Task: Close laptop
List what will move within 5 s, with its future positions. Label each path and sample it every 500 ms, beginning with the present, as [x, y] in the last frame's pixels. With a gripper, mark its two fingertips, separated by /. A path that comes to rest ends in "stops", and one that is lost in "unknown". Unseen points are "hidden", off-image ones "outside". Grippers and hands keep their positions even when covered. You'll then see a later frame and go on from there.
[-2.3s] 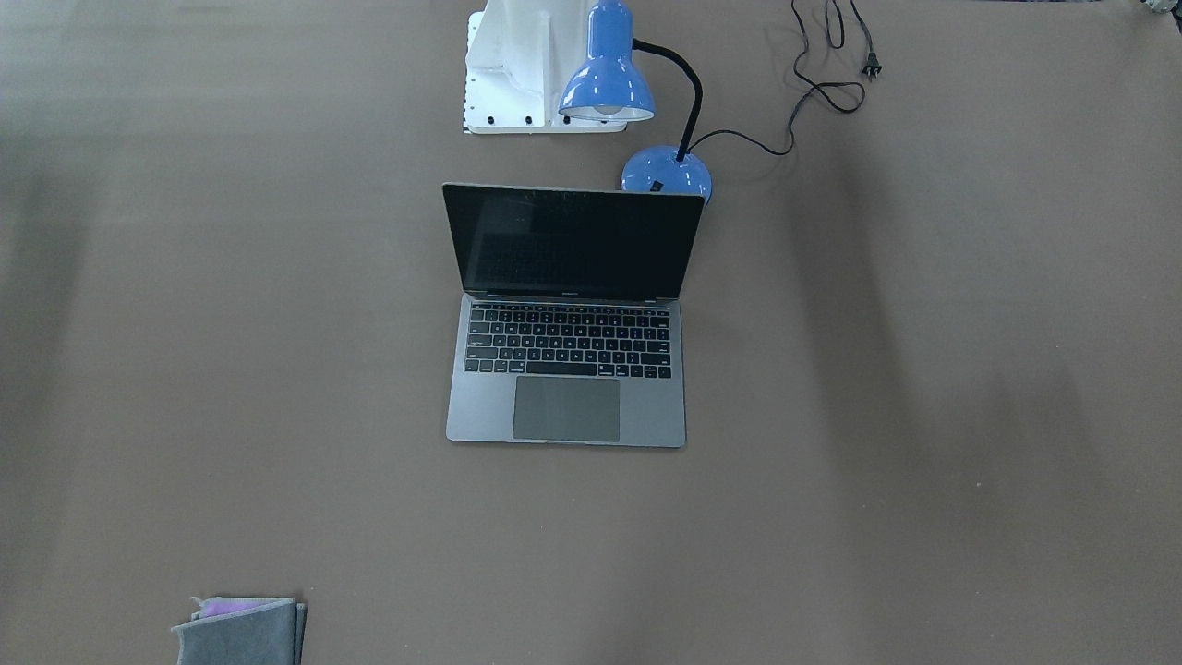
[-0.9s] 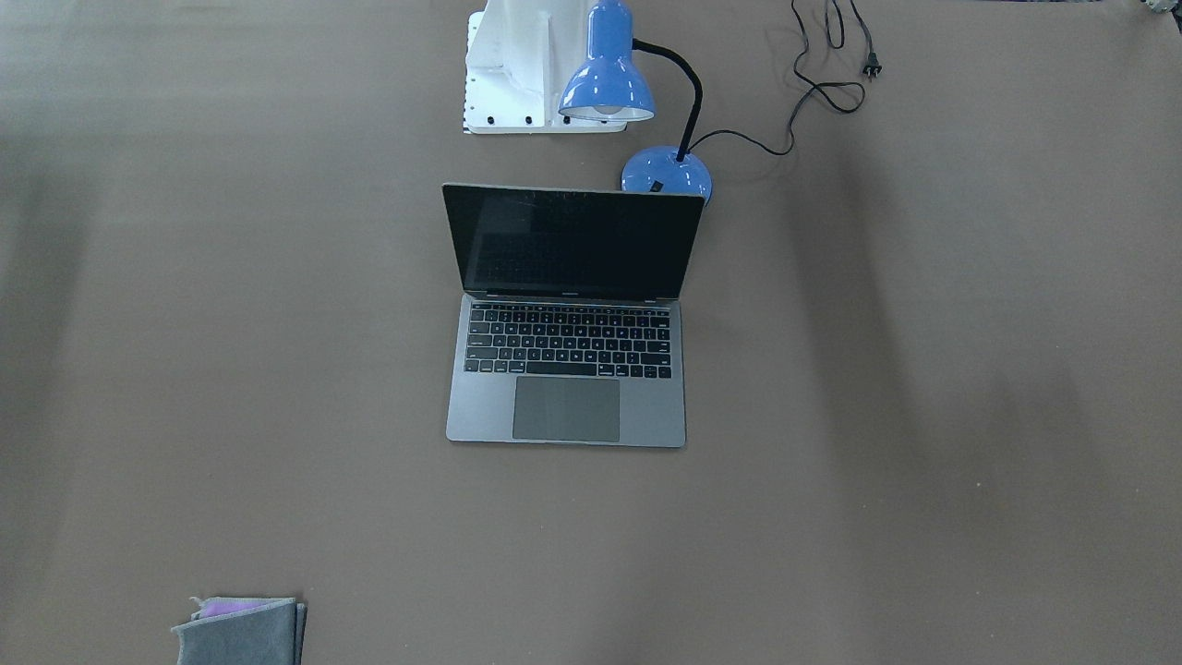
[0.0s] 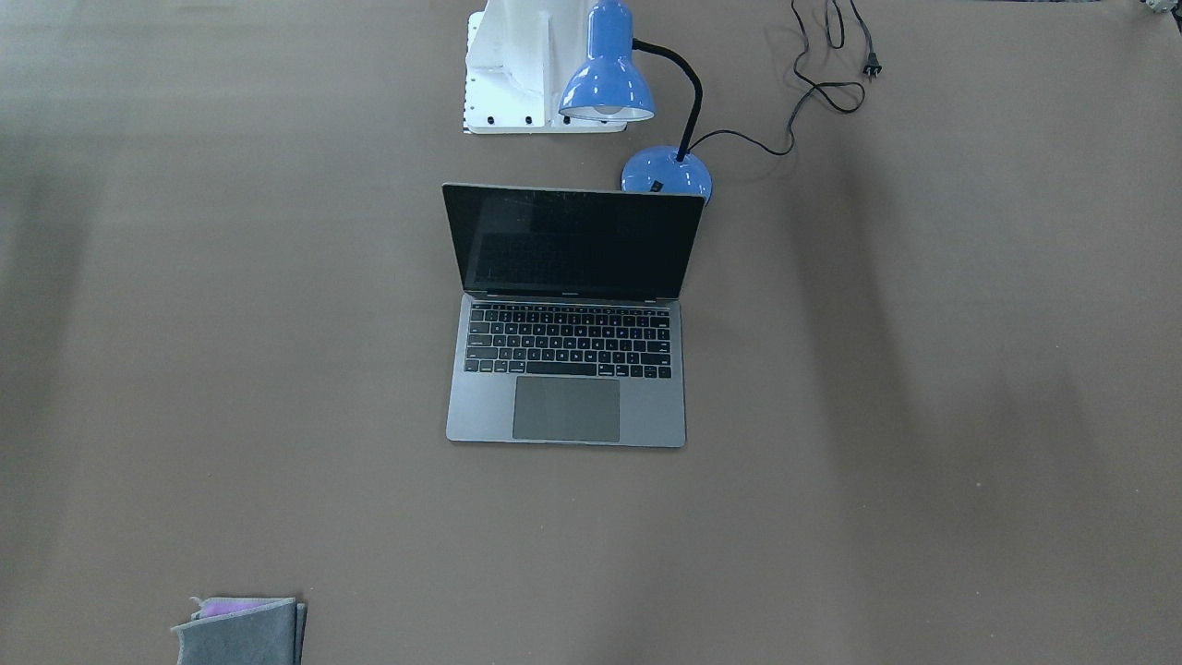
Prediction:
grey laptop: [571, 316] [571, 316] [571, 316] [571, 316] [571, 316] [571, 316] [571, 316] [571, 316] [571, 316] [571, 330] [568, 357]
robot's left gripper: outside outside outside/[1171, 301] [1009, 311]/[943, 318] [861, 260]/[823, 262] [775, 217]/[775, 217] [730, 197]/[730, 197] [678, 183]/[678, 183] [650, 189]/[650, 189] [640, 217]/[640, 217] [627, 285]/[627, 285]
robot's right gripper: outside outside outside [79, 285]/[0, 306] [224, 211]/[170, 226] [275, 175]/[273, 176] [365, 153]/[365, 153] [435, 149]/[435, 149] [478, 180]/[478, 180] [504, 224]/[504, 224] [512, 271]/[512, 271]

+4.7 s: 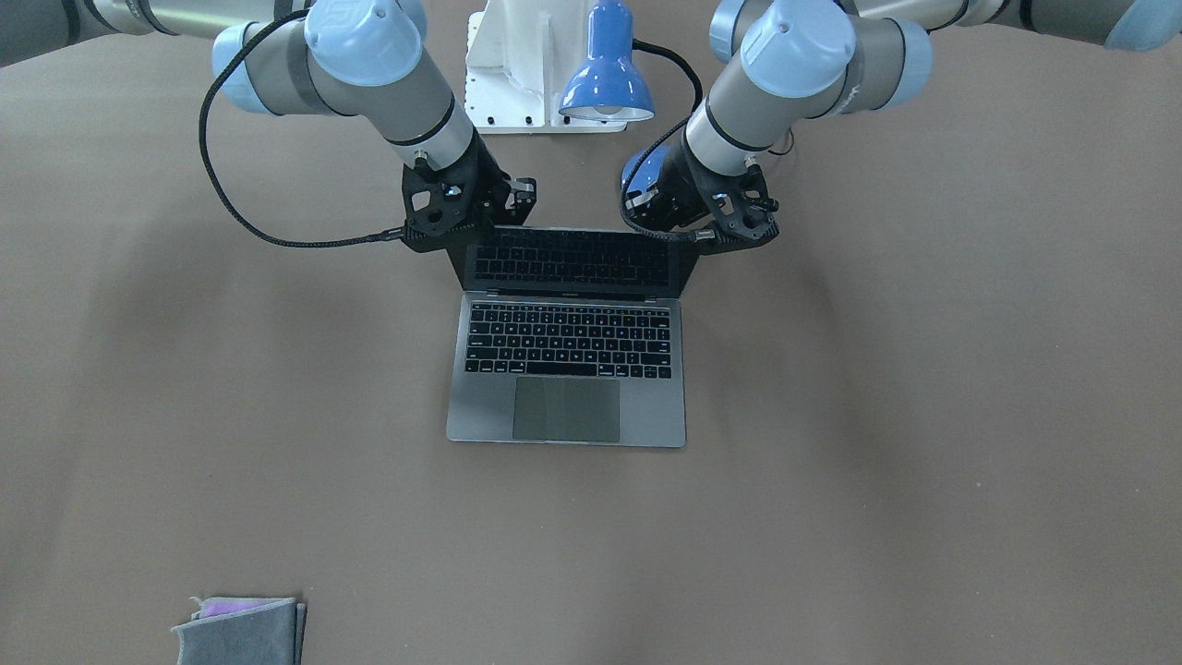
grey laptop: [571, 336] [567, 368] stops
robot's left gripper: [640, 240]/[640, 240] [619, 312]/[619, 312] [612, 345]/[612, 345] [616, 378]/[616, 378] [621, 391]/[621, 391] [619, 392]/[619, 392] [667, 397]/[661, 398] [943, 365]/[891, 370] [1157, 302]/[1081, 301] outside outside
robot's right gripper: [512, 241]/[512, 241] [512, 292]/[512, 292] [517, 351]/[517, 351] [522, 375]/[522, 375] [526, 382]/[526, 382] [523, 389]/[523, 389] [442, 396]/[435, 395] [205, 406]/[134, 410] outside outside outside

